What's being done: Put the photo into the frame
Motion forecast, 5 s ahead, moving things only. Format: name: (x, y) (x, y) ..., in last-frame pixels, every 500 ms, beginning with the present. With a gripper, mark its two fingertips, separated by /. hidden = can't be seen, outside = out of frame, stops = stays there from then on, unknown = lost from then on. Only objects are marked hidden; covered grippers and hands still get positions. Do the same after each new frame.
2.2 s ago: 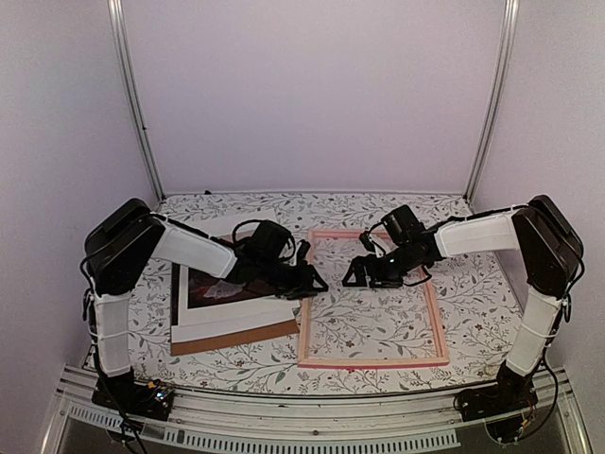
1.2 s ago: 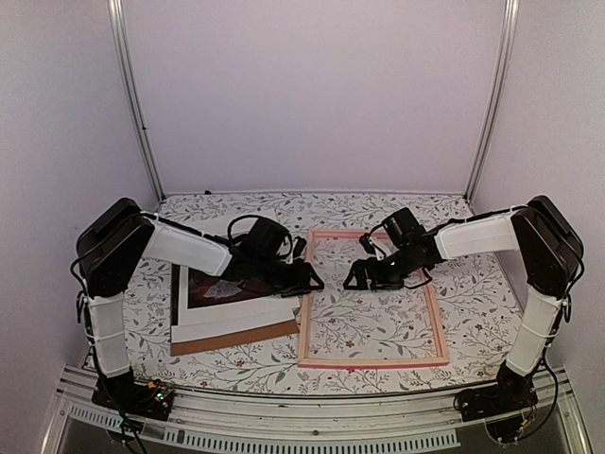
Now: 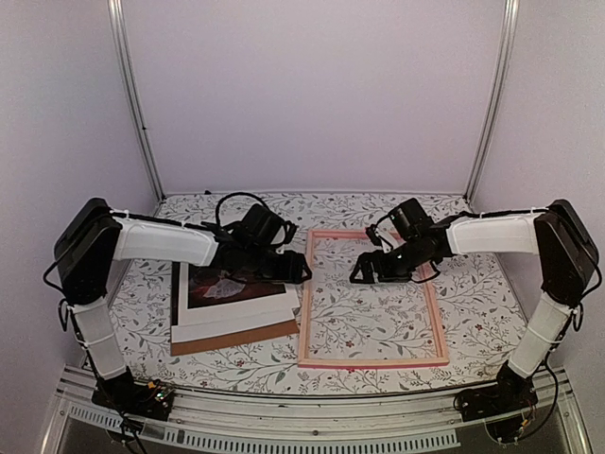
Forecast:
robot's left gripper: (290, 276)/(311, 276) (258, 245)/(291, 249) (237, 242)/(270, 248) (233, 246)/(266, 251) (217, 248)/(250, 252) (189, 259)/(222, 260) (169, 266)/(197, 260) (170, 275)/(196, 268) (171, 279)/(196, 273) (173, 281)/(197, 274) (180, 280)/(200, 272)
robot's right gripper: (351, 280)/(379, 280) (400, 255)/(430, 258) (422, 273)/(439, 275) (424, 280)/(435, 280) (430, 278)/(437, 279) (430, 260)/(451, 262) (357, 231)/(380, 231) (282, 260)/(304, 258) (277, 273)/(299, 272) (277, 275)/(297, 276) (278, 274)/(294, 277)

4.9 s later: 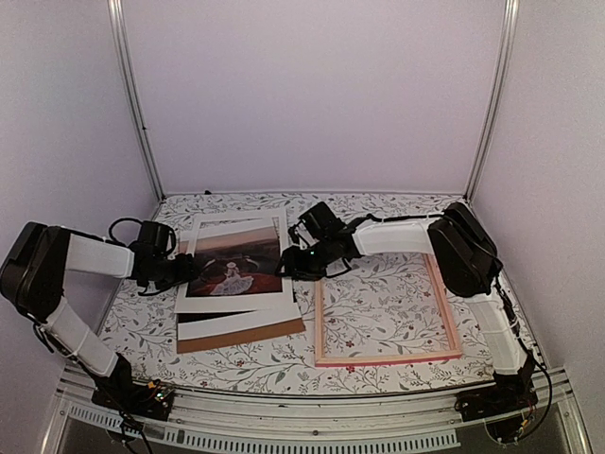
white mat border: (237, 259) (240, 258) (241, 253) (242, 249) (245, 246) (238, 261) (238, 261) (239, 258) (238, 256) (220, 233) (258, 237)
robot's left gripper: (179, 280)/(199, 272) (181, 282)/(198, 275) (186, 280)/(200, 272) (189, 282)/(203, 274) (192, 276)/(205, 268) (186, 278)/(202, 269) (189, 279)/(203, 270) (191, 266)/(197, 261) (193, 262)/(193, 262) (182, 227)/(182, 227) (179, 197)/(179, 197)
robot's right gripper: (277, 274)/(294, 277) (282, 274)/(296, 278) (283, 275)/(295, 278) (285, 274)/(296, 278) (288, 277)/(297, 279) (290, 276)/(296, 278) (293, 278)/(298, 279) (292, 278)/(298, 279) (290, 276)/(299, 278) (283, 241)/(306, 248) (342, 201)/(369, 210)

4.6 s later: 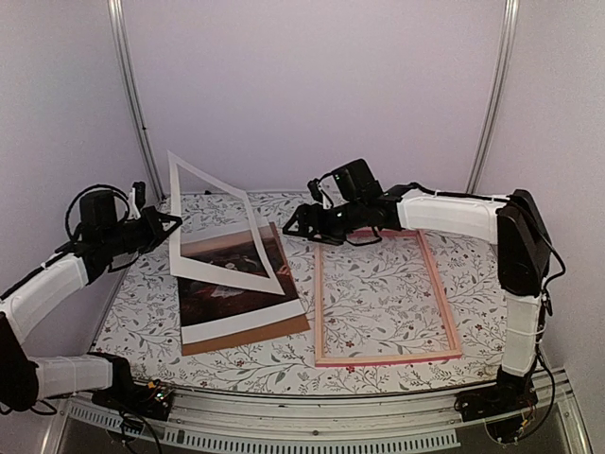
white mat border: (217, 230) (265, 239) (312, 247) (359, 256) (362, 272) (365, 281) (368, 286) (370, 288) stops
robot's left gripper: (180, 221)/(180, 221) (185, 194)/(185, 194) (274, 189)/(274, 189) (324, 244)/(324, 244) (318, 271)/(318, 271) (318, 286)/(321, 282) (320, 295)/(327, 289) (323, 300)/(332, 295) (323, 302)/(334, 297) (317, 303)/(336, 295) (309, 299)/(331, 292)
robot's right gripper: (285, 231)/(310, 238) (356, 199)/(383, 209) (430, 197)/(457, 209) (444, 201)/(471, 214) (442, 219)/(468, 231) (433, 264)/(456, 276) (418, 279)/(440, 288) (414, 279)/(435, 289) (414, 279)/(435, 289) (414, 277)/(437, 287) (417, 270)/(441, 280)

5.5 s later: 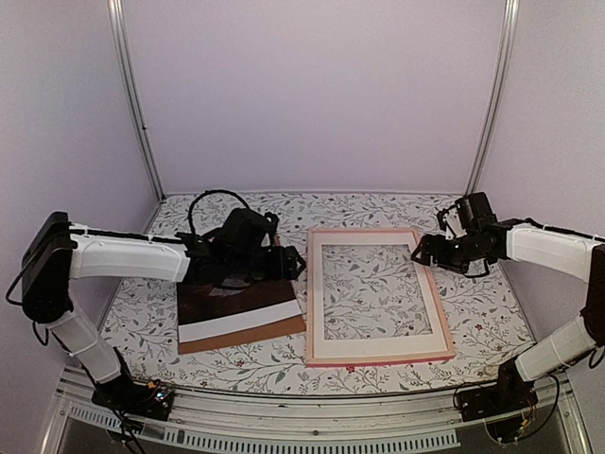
robot's left gripper: (277, 268)/(303, 264) (187, 261)/(216, 253) (166, 277)/(193, 266) (164, 281)/(189, 269) (168, 286)/(188, 276) (173, 283)/(187, 275) (176, 281)/(187, 274) (176, 282)/(185, 275) (175, 282)/(185, 274) (175, 281)/(186, 273) (180, 281)/(191, 273)
robot's right gripper: (412, 257)/(437, 264) (323, 254)/(350, 253) (264, 284)/(290, 280) (272, 287)/(300, 283) (277, 286)/(303, 283) (272, 291)/(296, 288) stops

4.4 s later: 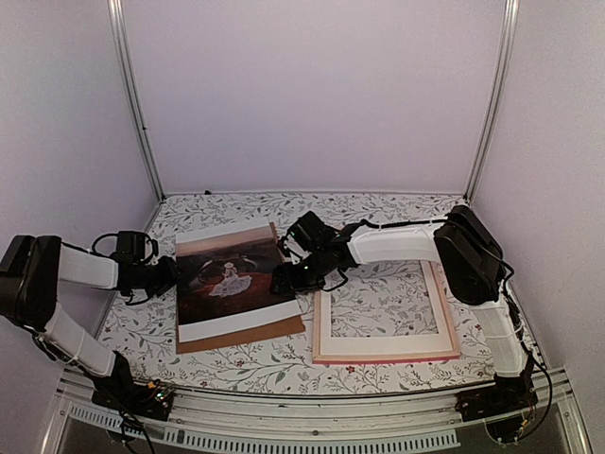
robot's left gripper: (175, 281)/(186, 273) (178, 281)/(189, 273) (185, 280)/(198, 272) (172, 298)/(191, 287) (176, 310)/(194, 300) (177, 309)/(195, 299) (173, 309)/(193, 300) (176, 313)/(196, 305) stops

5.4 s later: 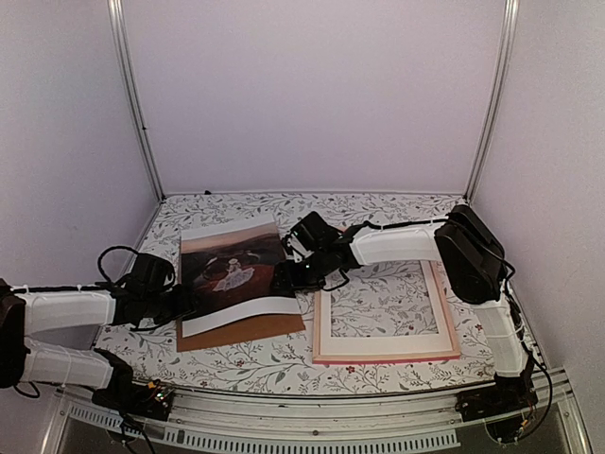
photo of a figure in a white dress: (234, 270) (237, 264) (241, 258) (243, 253) (244, 250) (246, 248) (248, 247) (249, 245) (250, 243) (252, 240) (253, 238)
robot's left gripper: (182, 310)/(202, 301) (188, 310)/(206, 300) (191, 296)/(207, 286) (191, 285)/(204, 273) (189, 277)/(199, 263) (190, 271)/(197, 255) (192, 259)/(196, 241) (193, 247)/(195, 229) (197, 243)/(199, 225) (199, 233)/(200, 215) (203, 232)/(204, 213)

